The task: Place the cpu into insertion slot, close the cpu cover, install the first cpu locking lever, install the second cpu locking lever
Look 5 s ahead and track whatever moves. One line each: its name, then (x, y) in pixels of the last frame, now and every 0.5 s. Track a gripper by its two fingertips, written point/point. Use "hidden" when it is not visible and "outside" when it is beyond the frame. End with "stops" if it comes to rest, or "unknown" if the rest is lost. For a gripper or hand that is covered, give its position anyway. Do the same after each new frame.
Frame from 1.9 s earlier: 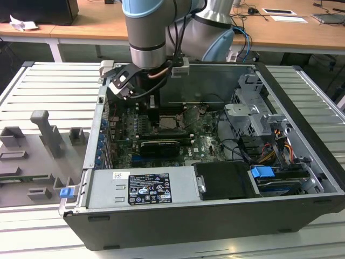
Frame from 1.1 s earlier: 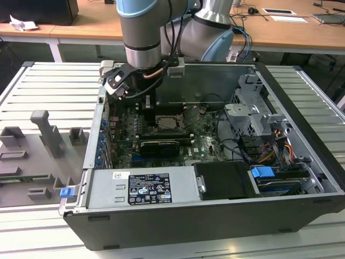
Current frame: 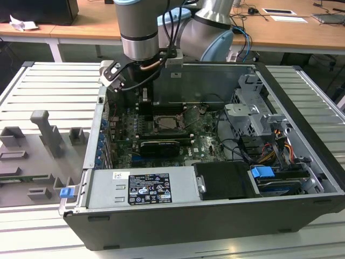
gripper: (149, 123)/(149, 109) (149, 121)/(149, 108) (152, 121)/(152, 108) (162, 120)/(161, 109) (168, 117)/(168, 116) (168, 117)/(168, 117) (168, 117)/(168, 117) (169, 116)/(169, 116) (170, 111)/(170, 111) (172, 110)/(172, 110) (172, 110)/(172, 110)

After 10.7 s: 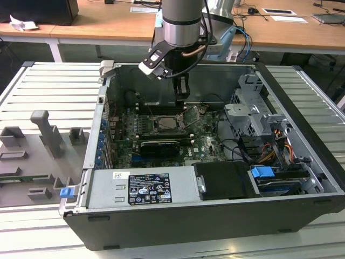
gripper: (179, 109)/(179, 108) (179, 109)/(179, 108) (180, 109)/(180, 108) (181, 109)/(181, 108) (182, 109)/(182, 108) (185, 109)/(185, 108) (187, 109)/(187, 109) (188, 109)/(188, 109) stops

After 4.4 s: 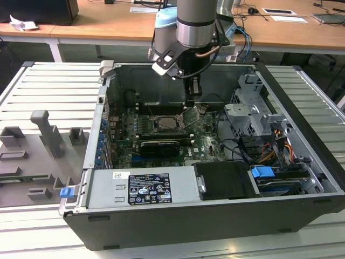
gripper: (189, 109)/(189, 109) (190, 109)/(190, 109) (191, 109)/(191, 109) (191, 109)/(191, 109) (192, 109)/(192, 109) (194, 109)/(194, 109) (195, 109)/(195, 109) stops

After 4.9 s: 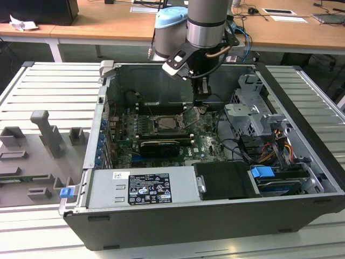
gripper: (197, 109)/(197, 108) (198, 109)/(198, 108) (199, 109)/(199, 109) (200, 109)/(200, 108) (200, 109)/(200, 108) (201, 109)/(201, 108) (202, 109)/(202, 108) (203, 109)/(203, 108) (203, 109)/(203, 108) (204, 110)/(204, 110) (205, 112)/(205, 112)

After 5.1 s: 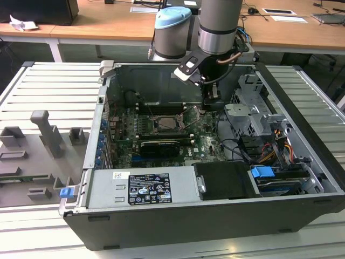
gripper: (205, 112)/(205, 112) (205, 112)/(205, 112) (206, 112)/(205, 112) (206, 112)/(206, 112) (206, 112)/(206, 112) (206, 114)/(206, 114) (205, 115)/(205, 115) (200, 115)/(200, 115) (195, 115)/(195, 115) stops

